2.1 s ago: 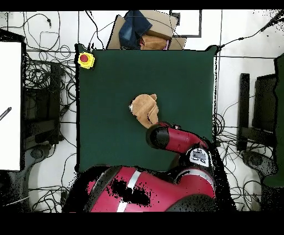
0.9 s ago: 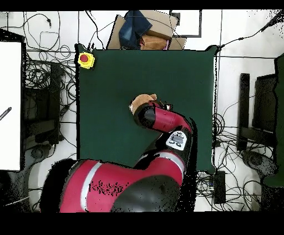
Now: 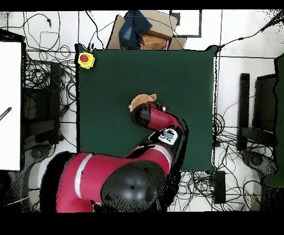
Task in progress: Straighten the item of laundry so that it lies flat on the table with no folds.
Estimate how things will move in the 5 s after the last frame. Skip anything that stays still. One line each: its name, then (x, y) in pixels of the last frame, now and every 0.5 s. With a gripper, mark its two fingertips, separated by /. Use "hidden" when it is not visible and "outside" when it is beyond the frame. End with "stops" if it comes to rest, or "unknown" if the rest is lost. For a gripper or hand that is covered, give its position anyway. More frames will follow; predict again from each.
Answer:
tan towel: (145, 110) (143, 110) (143, 110) (143, 110) (144, 110) (145, 110) (147, 110) (149, 110) (148, 110) (148, 111) (151, 112)
robot gripper: (147, 110)/(156, 113) (138, 106)/(147, 110) (140, 105)/(149, 109) (138, 107)/(147, 111) (130, 111)/(138, 115) (133, 112)/(141, 116) (140, 112)/(148, 116) (145, 112)/(152, 116) (146, 113)/(151, 116) (150, 114)/(152, 117) (151, 117)/(154, 119)

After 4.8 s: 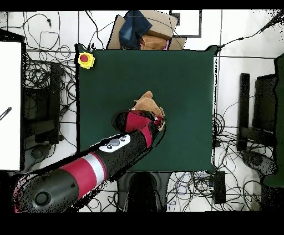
tan towel: (149, 111) (154, 113) (161, 114) stops
robot gripper: (151, 116)/(154, 118) (151, 118)/(153, 120) (148, 123)/(152, 126) (147, 128)/(155, 133) (148, 130)/(157, 136) (145, 131)/(154, 136) (144, 129)/(153, 135) (147, 126)/(156, 132) (153, 125)/(161, 132) (161, 128)/(168, 135) (162, 126)/(168, 133)

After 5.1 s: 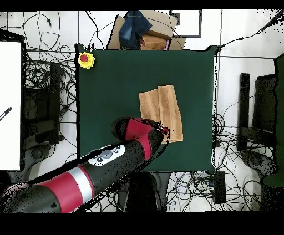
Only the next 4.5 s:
robot gripper: (162, 125)/(167, 133) (165, 122)/(169, 127) (168, 113)/(171, 116) (166, 106)/(169, 108) (160, 103)/(162, 106) (153, 105)/(155, 107) (153, 114)/(155, 116) (154, 118)/(155, 120) stops

